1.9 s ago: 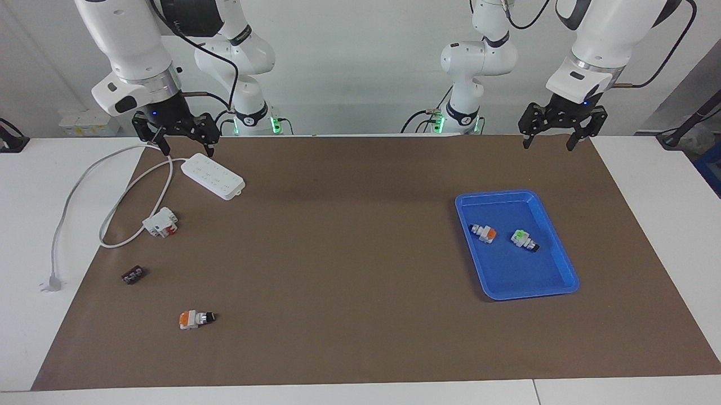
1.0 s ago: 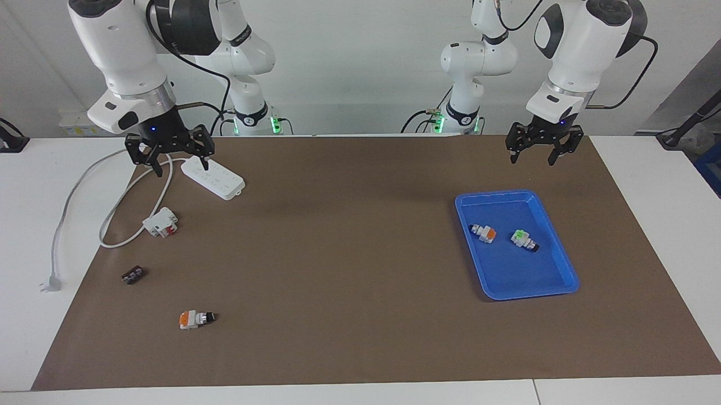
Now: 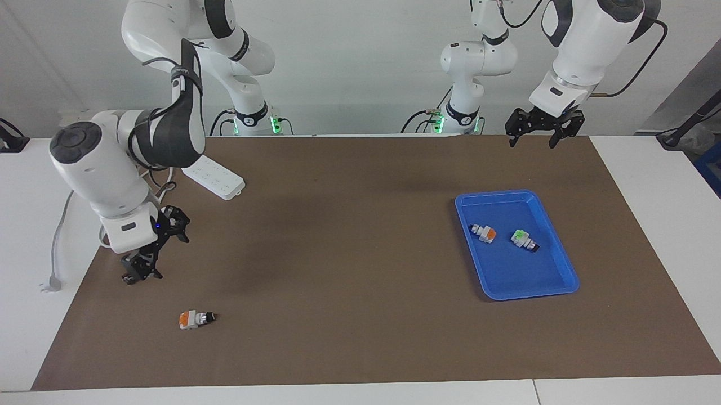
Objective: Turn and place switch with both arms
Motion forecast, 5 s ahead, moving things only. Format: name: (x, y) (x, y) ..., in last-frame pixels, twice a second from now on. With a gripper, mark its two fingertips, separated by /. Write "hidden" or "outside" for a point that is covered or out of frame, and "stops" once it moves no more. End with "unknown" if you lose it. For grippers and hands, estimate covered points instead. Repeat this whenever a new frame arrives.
small switch with black knob: (197, 320) (197, 320) (197, 320) (198, 320) (198, 315) (205, 292) (230, 240) (282, 191) (330, 164) (349, 156) (364, 151)
robot's left gripper: (513, 144)/(550, 145) (514, 145)/(551, 146) (512, 145)/(549, 146) (523, 145)/(560, 145) (523, 145)/(560, 145) (523, 145)/(560, 145) (523, 145)/(559, 145) (509, 145)/(545, 146) (464, 137)/(490, 140) (417, 137)/(432, 136) (390, 137)/(394, 135)
robot's right gripper: (159, 274)/(184, 242) (176, 316)/(191, 280) (181, 331)/(192, 296) (184, 334)/(193, 301) (193, 326)/(197, 307) (194, 314)/(197, 299) (225, 248)/(227, 234) (286, 199)/(285, 186) (325, 179)/(322, 167) (346, 171)/(344, 158) (360, 166)/(358, 153)

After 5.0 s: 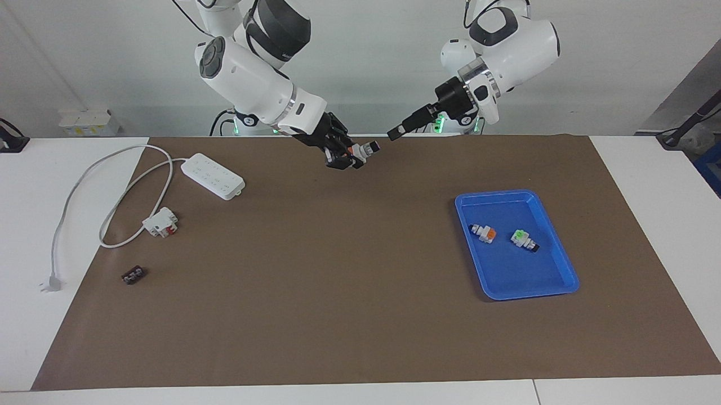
robot's left gripper: (391, 138)/(395, 135) (376, 139)/(378, 137) (375, 147)/(377, 145) (373, 151)/(374, 149) stops

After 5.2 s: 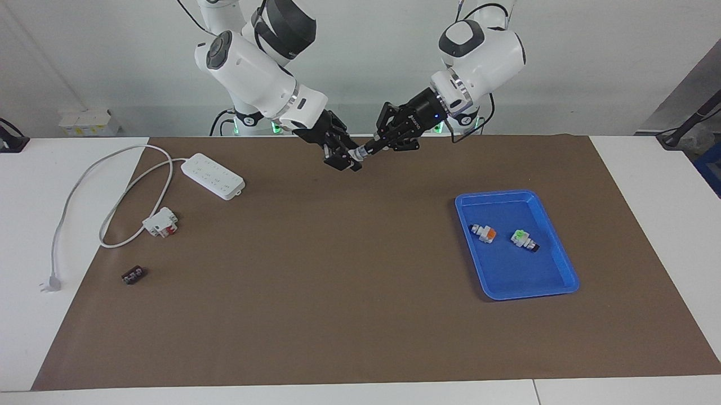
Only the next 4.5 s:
small switch with black knob: (362, 152) (363, 157) (384, 172) (436, 187) (489, 199) (502, 210) (490, 216) (479, 217) stops
robot's left gripper: (367, 149)/(369, 152) (367, 153)/(369, 155) (388, 165)/(391, 167) (446, 182)/(449, 183) (496, 192)/(499, 193) (511, 208)/(514, 207) (505, 210)/(523, 206) (503, 211)/(527, 204) (498, 204)/(524, 196) (508, 185)/(542, 179)
robot's right gripper: (359, 168)/(357, 150) (356, 169)/(353, 142) (323, 185)/(326, 155) (250, 208)/(271, 178) (197, 208)/(236, 190) (171, 183)/(214, 182) (170, 162)/(210, 165) (172, 158)/(211, 161) stops

